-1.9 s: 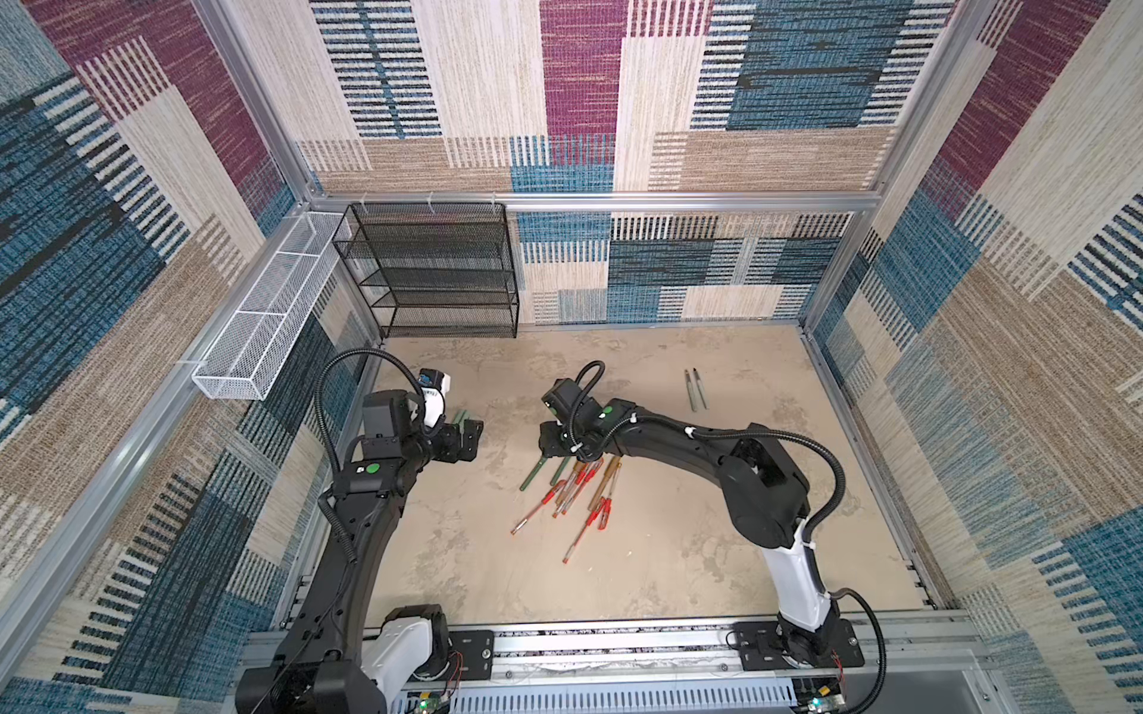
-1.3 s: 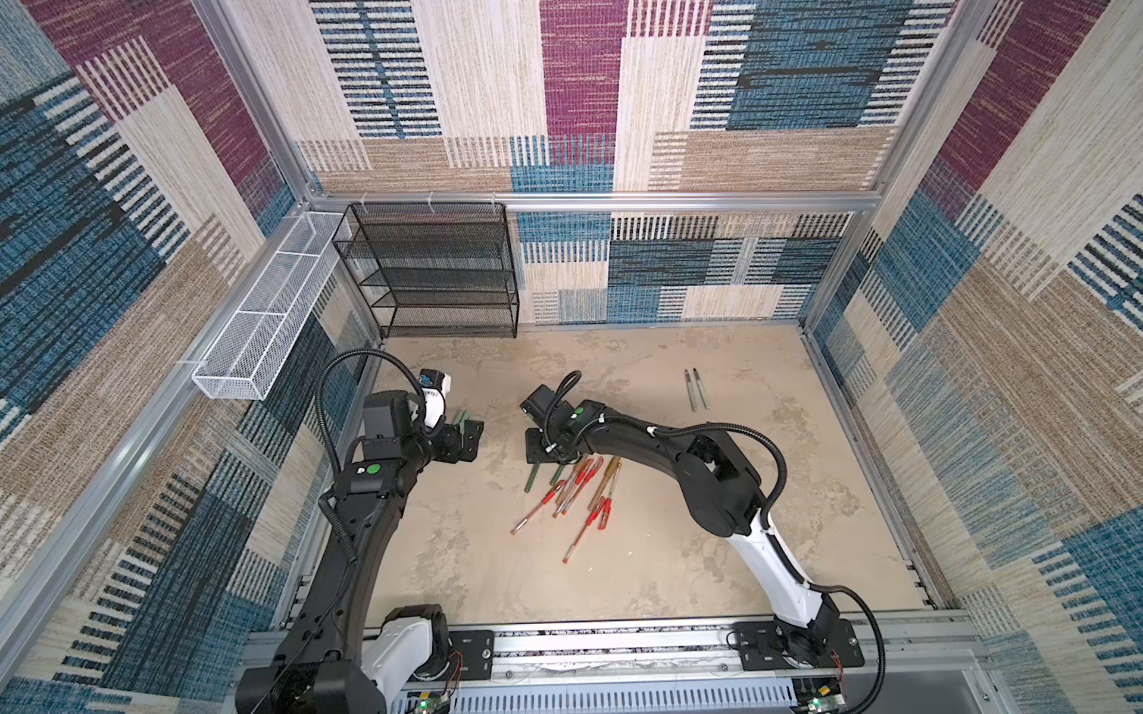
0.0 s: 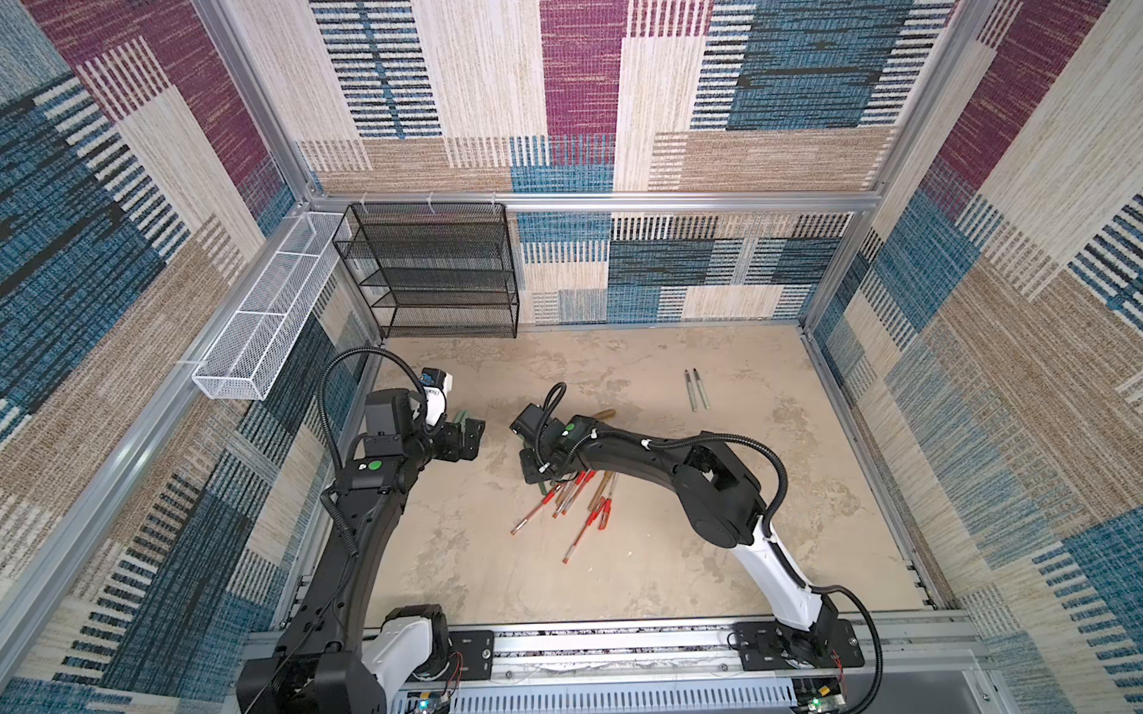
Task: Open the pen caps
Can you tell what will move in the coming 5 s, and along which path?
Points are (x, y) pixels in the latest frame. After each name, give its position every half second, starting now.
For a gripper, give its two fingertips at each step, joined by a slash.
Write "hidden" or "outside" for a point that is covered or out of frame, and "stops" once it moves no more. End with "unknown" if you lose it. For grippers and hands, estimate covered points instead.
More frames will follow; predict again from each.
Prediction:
green pen: (536, 468) (536, 441) (523, 441) (511, 450) (507, 453) (507, 456) (525, 469) (569, 474) (611, 466) (638, 461) (639, 460)
green pen cap: hidden (529, 422) (516, 421) (502, 431) (498, 434) (498, 437) (491, 421) (481, 401) (481, 406) (484, 418) (482, 419)
robot's left gripper: (438, 418)/(483, 424) (458, 416)/(496, 417) (487, 421)/(508, 415) (493, 420)/(503, 416) (496, 417)/(498, 415) (494, 418)/(497, 417) (500, 430)/(503, 428) (475, 385)/(479, 383) (482, 402)/(487, 402) (485, 415)/(489, 415) (479, 416)/(492, 417)
robot's right gripper: (535, 471)/(540, 469) (535, 453)/(540, 452) (517, 445)/(521, 444) (506, 449)/(510, 447) (500, 455)/(508, 451) (500, 457)/(502, 456) (517, 476)/(520, 474) (559, 488)/(563, 486) (610, 470)/(614, 469) (634, 477)/(638, 476) (635, 476)/(640, 476)

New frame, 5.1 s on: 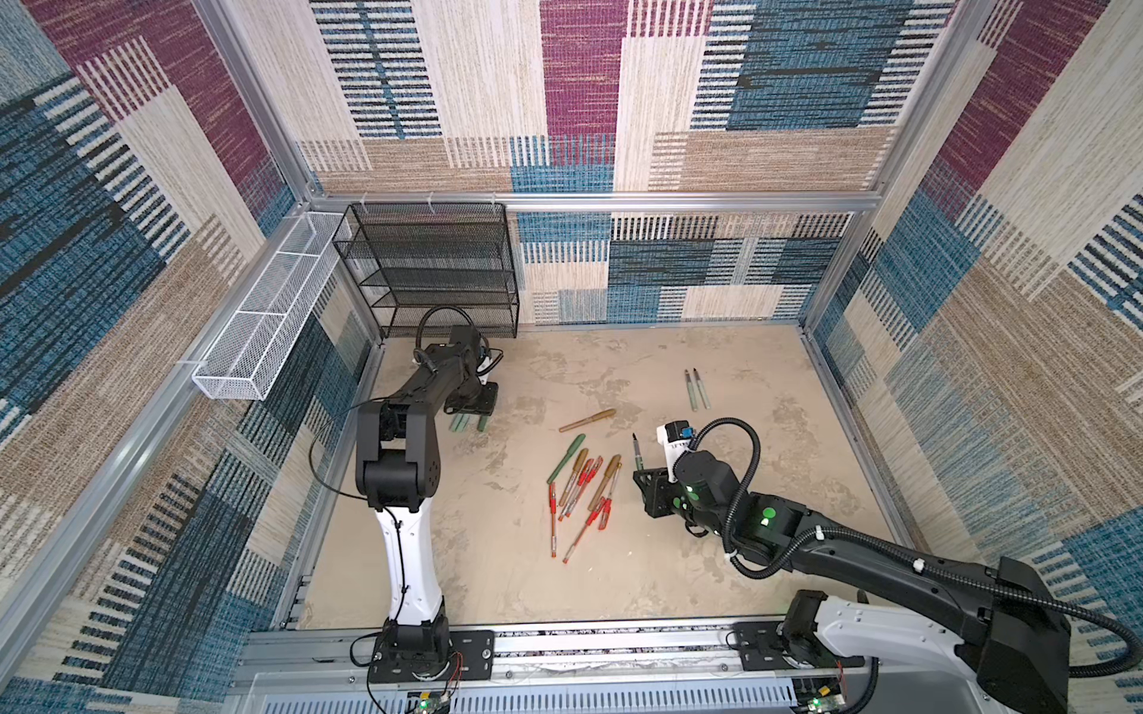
green pen: (639, 459) (648, 421) (678, 376) (711, 373) (717, 381) (714, 387) stops
robot's left gripper: (476, 410)/(493, 412) (470, 404)/(501, 406) (455, 426)/(501, 434) (445, 442)/(490, 447) stops
robot's right gripper: (635, 475)/(640, 474) (644, 437)/(649, 436) (670, 380)/(675, 379) (710, 372)/(715, 372) (712, 382)/(717, 382) (712, 393)/(718, 393) (712, 382)/(723, 383) (671, 402)/(687, 404) (590, 437)/(607, 438) (558, 455)/(573, 456) (553, 453)/(565, 454)

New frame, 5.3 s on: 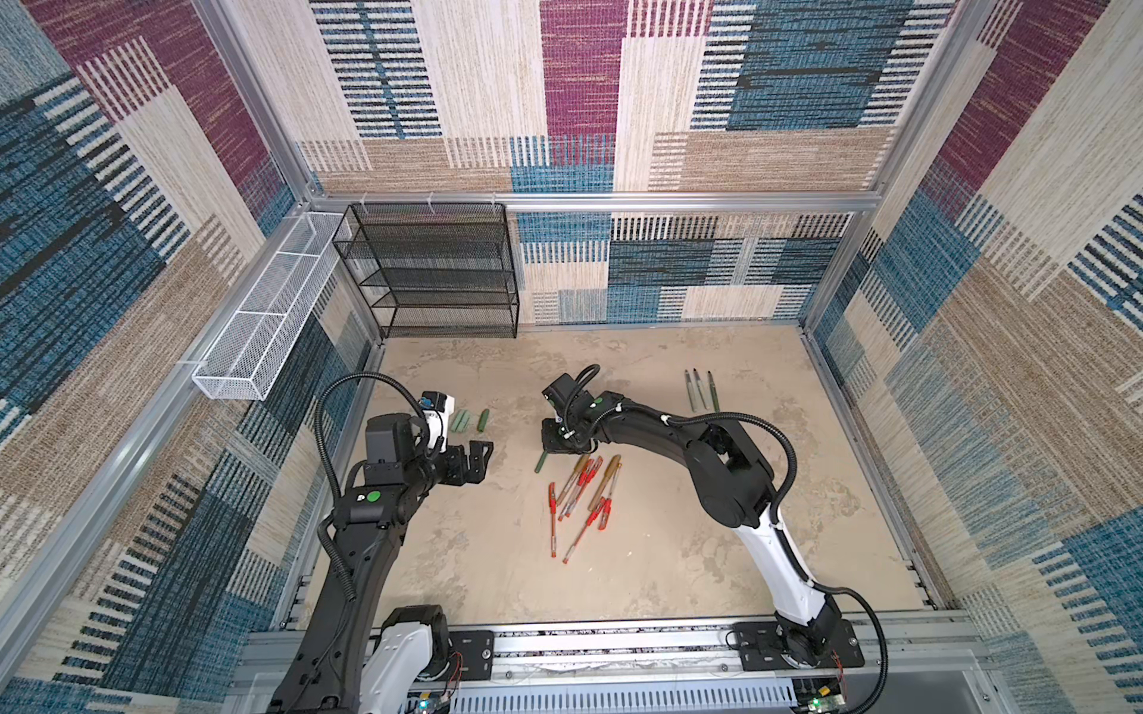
green pen: (546, 450) (550, 448) (554, 446) (556, 440) (545, 421) (528, 426) (518, 433) (512, 438) (519, 444) (564, 452) (603, 453)
green pen cap: hidden hidden (545, 426) (548, 421) (539, 404) (522, 406) (512, 413) (505, 419) (505, 413) (500, 397) (497, 396)
robot's left gripper: (447, 442)/(491, 446) (447, 442)/(492, 446) (447, 441)/(492, 445) (451, 437)/(494, 441) (477, 422)/(507, 417) (498, 410)/(517, 402) (507, 405)/(509, 404) (506, 406)/(509, 404) (507, 408)/(510, 406) (496, 377)/(500, 376) (507, 404)/(511, 405)
robot's right gripper: (545, 446)/(555, 446) (549, 444)/(557, 443) (555, 456)/(561, 454) (556, 446)/(561, 445) (547, 436)/(551, 435) (525, 440)/(529, 439) (512, 448)/(516, 447) (500, 445)/(509, 441) (507, 451)/(510, 450) (552, 481)/(557, 479) (623, 458)/(628, 458)

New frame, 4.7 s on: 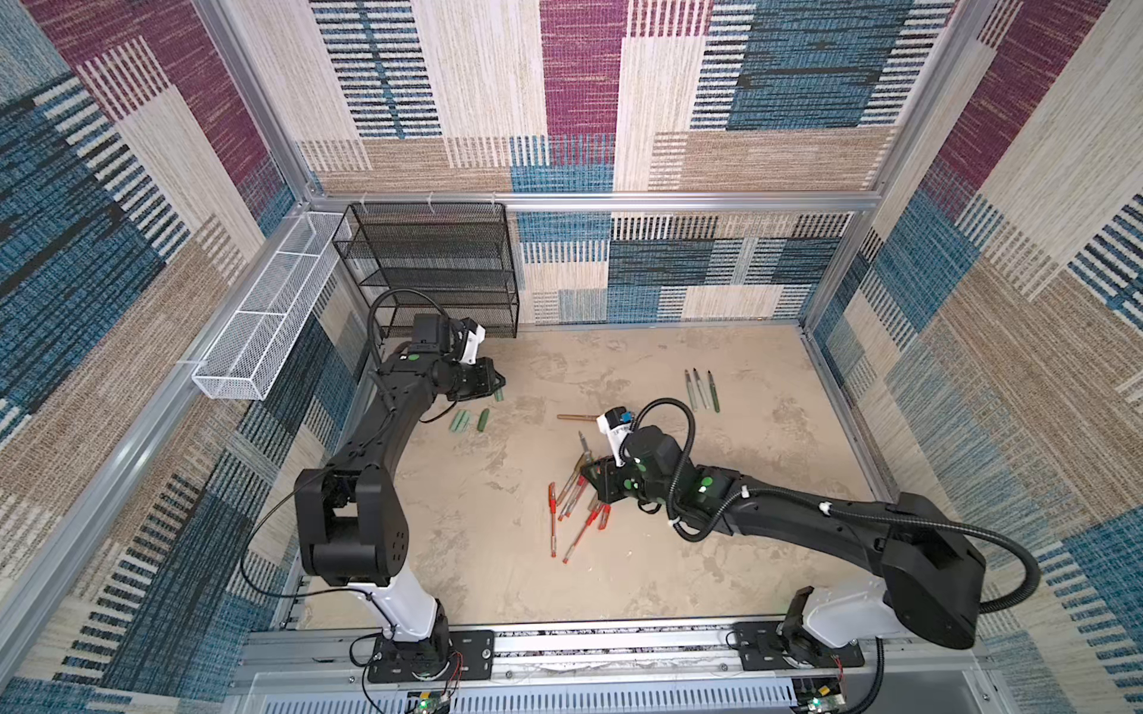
green pen: (589, 455) (613, 452) (636, 449) (659, 446) (664, 428) (691, 398) (718, 383) (731, 384) (725, 391) stops
green pen cap: (497, 389) (497, 400) (498, 412) (498, 423) stops
robot's left gripper: (501, 383)/(505, 382) (501, 406)/(505, 407) (500, 415)/(504, 416) (493, 413)/(505, 415) (486, 404)/(510, 406) (467, 425)/(506, 430) (448, 433)/(490, 433) stops
robot's right gripper: (580, 472)/(585, 471) (639, 460)/(644, 459) (645, 464)/(650, 464) (648, 460)/(653, 460) (655, 442)/(660, 442) (678, 403)/(683, 403) (723, 383)/(729, 384) (727, 384)/(732, 385) (721, 393)/(725, 394) (721, 392)/(730, 393) (723, 384)/(735, 386)

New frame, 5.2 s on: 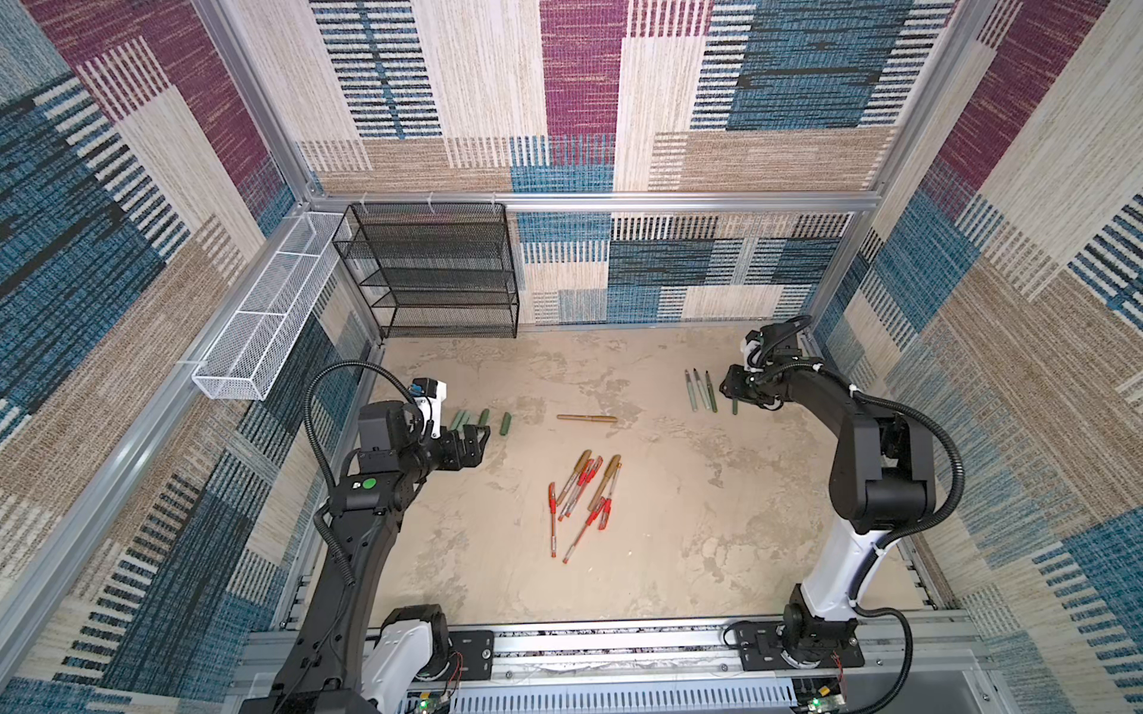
tan pen: (586, 418) (586, 418) (586, 418) (586, 418) (586, 418) (586, 418) hidden (588, 425) (585, 423) (576, 414) (563, 418)
tan pen cap: (605, 419) (605, 419) (605, 419) (605, 419) (605, 419) (605, 419) hidden hidden hidden hidden (556, 399)
robot's left gripper: (446, 430)/(488, 430) (446, 430)/(487, 430) (445, 431)/(487, 431) (445, 431)/(487, 430) (446, 431)/(487, 430) (446, 430)/(487, 430) (446, 431)/(488, 430) (447, 430)/(489, 431) (447, 431)/(489, 431) (448, 431)/(490, 431) (482, 426)/(510, 424)
robot's right gripper: (721, 387)/(735, 391) (728, 378)/(746, 383) (720, 387)/(735, 393) (710, 378)/(725, 383) (610, 383)/(625, 385) (557, 400)/(572, 401) (559, 428)/(575, 428) (575, 424)/(594, 424) (579, 428)/(590, 428) (574, 414)/(578, 414) (560, 426)/(564, 425)

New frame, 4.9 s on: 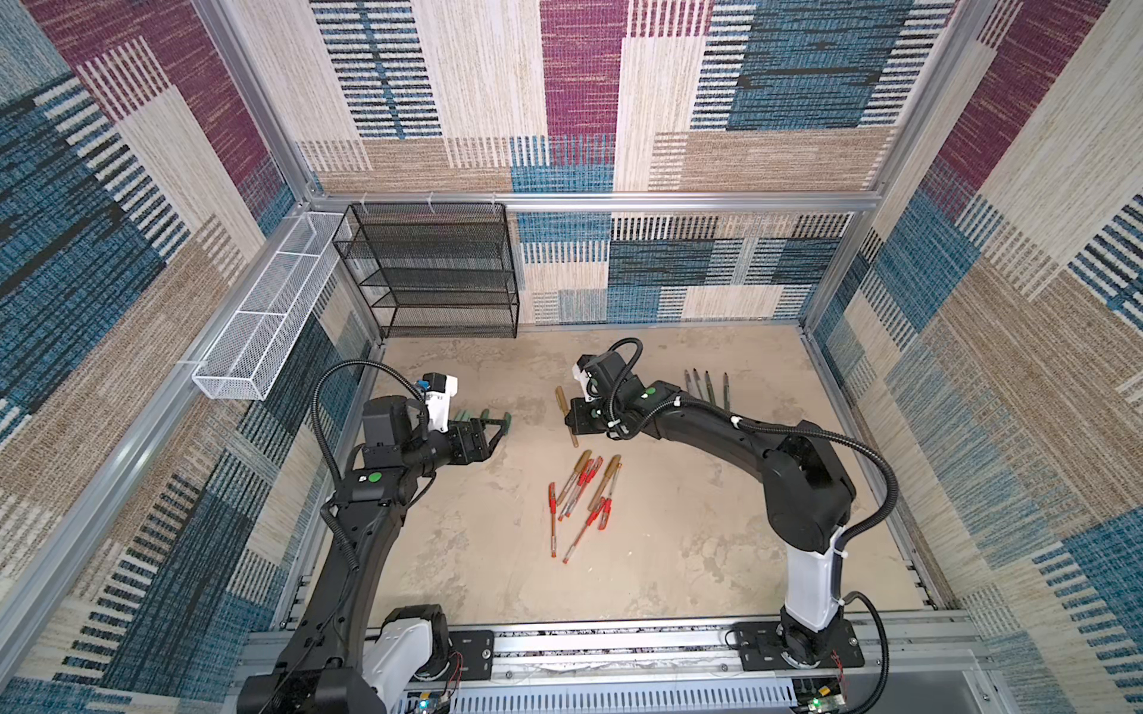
tan pen: (568, 416) (530, 428) (510, 444) (510, 444) (512, 448) (553, 471) (610, 470) (629, 472) (642, 476) (650, 470) (646, 453)
tan pen cap: (561, 398) (522, 407) (501, 423) (500, 421) (500, 418) (500, 404) (522, 409) (526, 416) stops
robot's left gripper: (475, 426)/(506, 424) (498, 426)/(516, 419) (504, 418)/(509, 416) (503, 417)/(506, 415) (504, 419)/(506, 418) (500, 393)/(503, 391) (522, 399)/(526, 398) (531, 416)/(535, 416) (530, 422)/(535, 422) (525, 422)/(538, 422) (516, 417)/(539, 416)
robot's right gripper: (566, 421)/(570, 421) (524, 437)/(527, 436) (509, 449)/(512, 448) (506, 454)/(514, 450) (510, 457)/(513, 455) (552, 491)/(555, 489) (603, 485)/(606, 484) (633, 488)/(638, 488) (637, 491)/(642, 491) (644, 487)/(648, 487) (640, 463)/(645, 463)

